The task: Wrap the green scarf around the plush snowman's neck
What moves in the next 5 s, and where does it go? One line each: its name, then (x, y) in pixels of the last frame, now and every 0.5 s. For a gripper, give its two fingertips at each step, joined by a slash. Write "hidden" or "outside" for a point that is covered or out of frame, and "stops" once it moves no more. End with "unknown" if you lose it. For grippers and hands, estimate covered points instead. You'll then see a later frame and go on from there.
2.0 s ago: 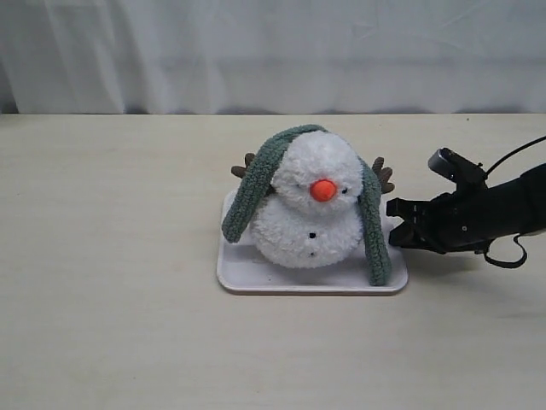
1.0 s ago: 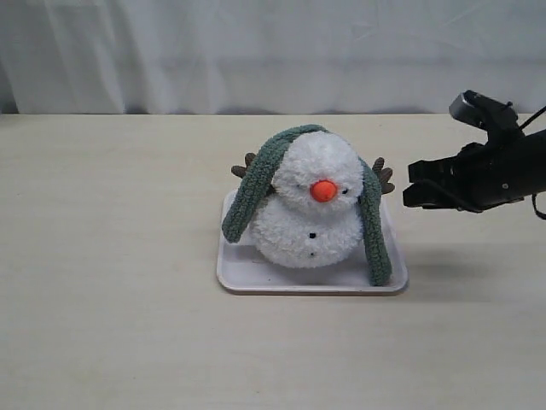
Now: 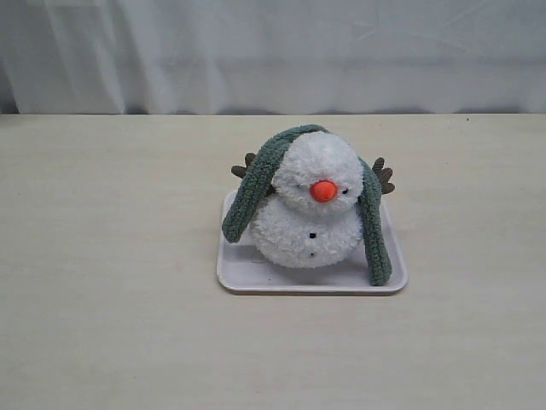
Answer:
robot's left gripper: outside outside outside outside outside outside (143, 52)/(143, 52) (208, 122)/(208, 122) (251, 153)/(251, 153) (272, 157)/(289, 179) (273, 144)/(290, 172)

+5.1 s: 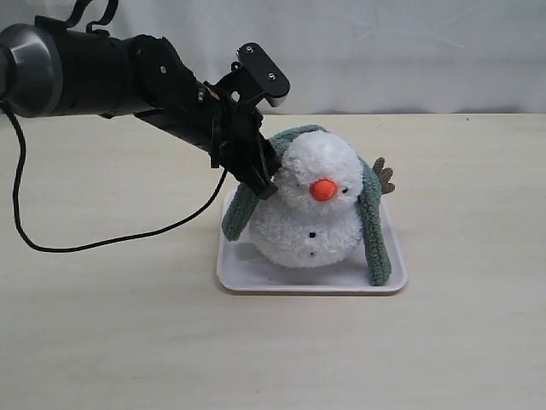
green scarf: (305, 196) (305, 198) (305, 199) (304, 216) stops
robot's left gripper: (273, 148)/(290, 174) (280, 166)/(281, 167) (282, 160)/(283, 160) (279, 204)/(279, 205) (278, 208)/(279, 209) (270, 204)/(287, 219) (272, 201)/(291, 215) (263, 195)/(280, 210) (272, 115)/(283, 125) (267, 140)/(267, 140) (268, 148)/(268, 148)
robot's right gripper: outside outside outside outside outside outside outside outside (526, 238)/(530, 237) (450, 183)/(453, 183) (433, 131)/(436, 131)

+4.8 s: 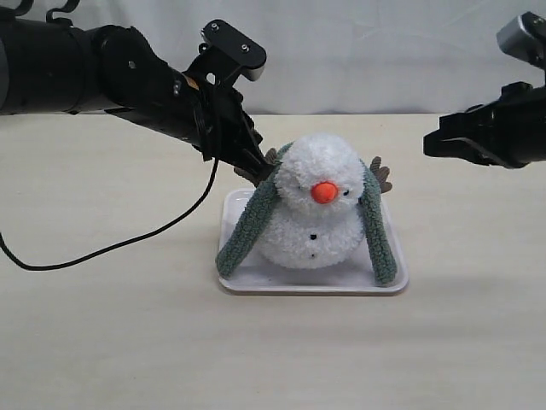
green scarf: (304, 214) (304, 214) (303, 216) (297, 219) (296, 220) (299, 221) (307, 225) (315, 224) stops
robot's left gripper: (268, 145)/(268, 145) (266, 166)/(266, 166) (256, 189)/(256, 189) (255, 187)/(255, 187) (255, 202)/(255, 202) (254, 228)/(257, 232) (254, 240)/(270, 255) (267, 274)/(282, 290) (279, 281)/(296, 296) (287, 270)/(304, 285) (289, 250)/(311, 255)
robot's right gripper: (427, 146)/(430, 146) (390, 154)/(393, 154) (367, 186)/(369, 186) (363, 189)/(366, 188) (367, 211)/(391, 202) (368, 232)/(397, 221) (362, 229)/(390, 219) (361, 227)/(390, 218) (361, 225)/(389, 216) stops

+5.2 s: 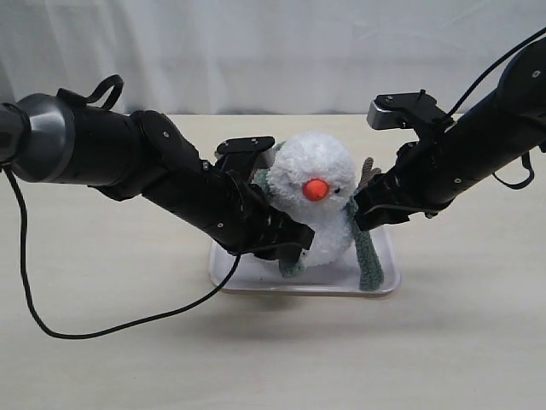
green scarf: (317, 221) (317, 223) (317, 224) (314, 225) (314, 229) (317, 233) (317, 233) (317, 234) (313, 232) (313, 230) (309, 230)
white plush snowman: (307, 200) (307, 201) (307, 202) (307, 202) (308, 207) stops
robot's left gripper: (289, 252)/(312, 257) (301, 263)/(301, 263) (301, 268)/(302, 268) (300, 268)/(301, 268) (307, 273)/(307, 273) (329, 289)/(329, 289) (327, 295)/(328, 296) (314, 298)/(335, 318) (305, 313)/(324, 335) (295, 305)/(295, 305) (252, 261)/(252, 261)
robot's right gripper: (358, 223)/(387, 215) (357, 239)/(386, 231) (353, 265)/(380, 257) (344, 259)/(346, 258) (328, 275)/(330, 275) (322, 275)/(324, 275) (309, 272)/(329, 268) (314, 297)/(337, 298) (321, 339)/(344, 342) (348, 300)/(350, 300) (388, 230)/(390, 229)

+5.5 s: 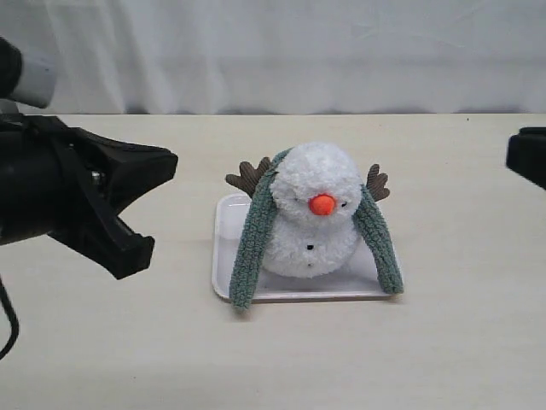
robot's left gripper: (175, 165)/(175, 165) (88, 145)/(88, 145) outside outside outside outside outside outside outside outside outside
robot's right gripper: (508, 154)/(512, 151) outside outside stops

